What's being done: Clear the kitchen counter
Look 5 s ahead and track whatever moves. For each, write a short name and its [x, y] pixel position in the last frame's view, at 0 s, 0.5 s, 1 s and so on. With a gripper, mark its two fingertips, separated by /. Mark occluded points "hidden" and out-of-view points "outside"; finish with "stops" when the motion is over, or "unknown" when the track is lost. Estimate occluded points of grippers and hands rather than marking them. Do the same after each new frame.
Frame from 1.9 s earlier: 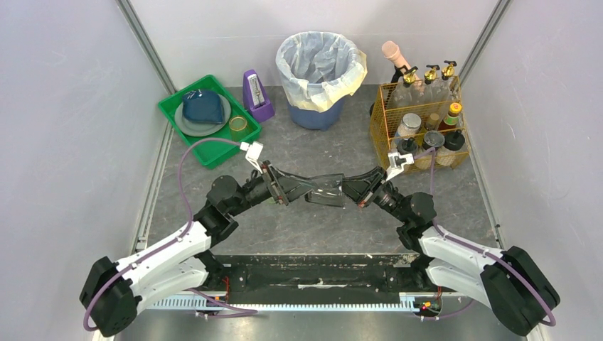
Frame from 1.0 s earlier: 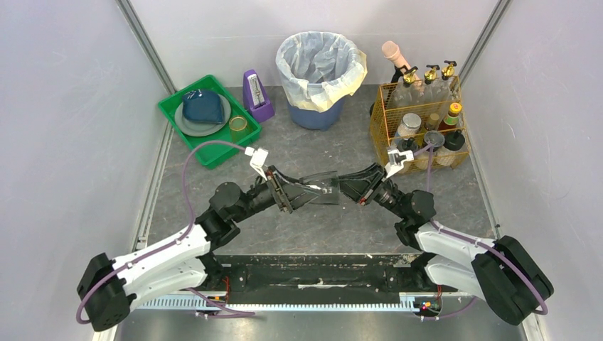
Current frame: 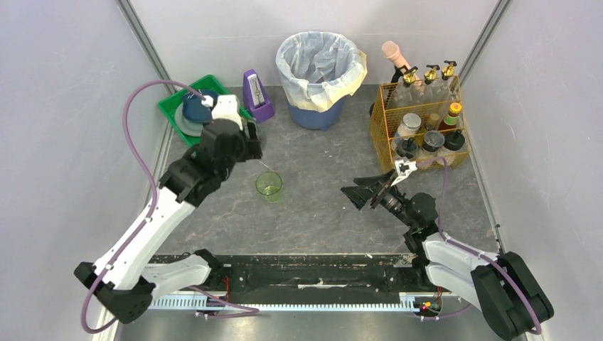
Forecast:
smoky grey cup: [253, 141] hidden [212, 144] stops
translucent green cup: [269, 187] [269, 187] [269, 187] [269, 187] [269, 187] [269, 187] [269, 187] [269, 187] [274, 187] [288, 188] [298, 187]
robot's left gripper: [231, 140]/[257, 139] [203, 126]/[225, 121] [198, 140]/[218, 134] [201, 148]/[220, 142] [201, 149]/[223, 142] [196, 139]/[220, 131] [209, 155]/[236, 149] [209, 183]/[234, 176] [208, 181]/[234, 175] [215, 179]/[240, 174] [250, 176]/[267, 172]
robot's right gripper: [342, 187]/[354, 179] [340, 190]/[355, 182] [339, 191]/[355, 183] [339, 192]/[355, 185] [339, 192]/[356, 184] [338, 192]/[355, 183] [319, 189]/[337, 178] [281, 183]/[298, 172] [274, 181]/[285, 176] [297, 181]/[298, 181] [314, 175]/[314, 175]

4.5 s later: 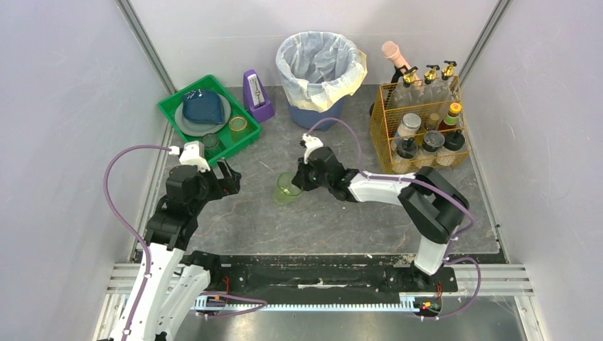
translucent green cup: [287, 188] [298, 187] [308, 186] [318, 185] [318, 186] [318, 186] [316, 184] [295, 168] hidden [209, 136] [207, 140]
robot's left gripper: [213, 179]/[239, 174] [246, 176]/[264, 172] [285, 175]/[294, 174] [306, 181]/[311, 183] [315, 191]/[319, 194] [312, 189]/[316, 191] [310, 188]/[315, 190] [282, 173]/[296, 173] [232, 147]/[255, 144] [196, 131]/[217, 126] [196, 143]/[215, 137]
robot's right gripper: [294, 180]/[295, 180] [313, 176]/[313, 175] [321, 173]/[321, 173] [321, 173]/[321, 173] [320, 175]/[320, 175] [320, 177]/[320, 176] [320, 180]/[320, 179] [330, 180]/[336, 172] [341, 180]/[360, 173] [342, 183]/[363, 176] [343, 183]/[364, 176]

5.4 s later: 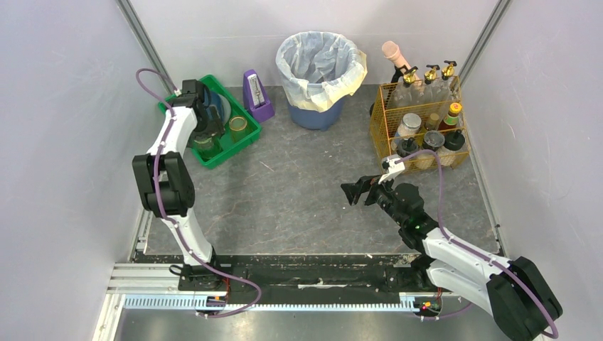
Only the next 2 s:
robot's left gripper: [194, 146]/[218, 138] [193, 128]/[221, 120] [174, 158]/[204, 152] [163, 177]/[191, 168] [162, 177]/[189, 166]
robot's right gripper: [342, 184]/[364, 177] [348, 179]/[370, 172] [384, 157]/[413, 157] [432, 165]/[465, 174] [433, 168]/[466, 180]

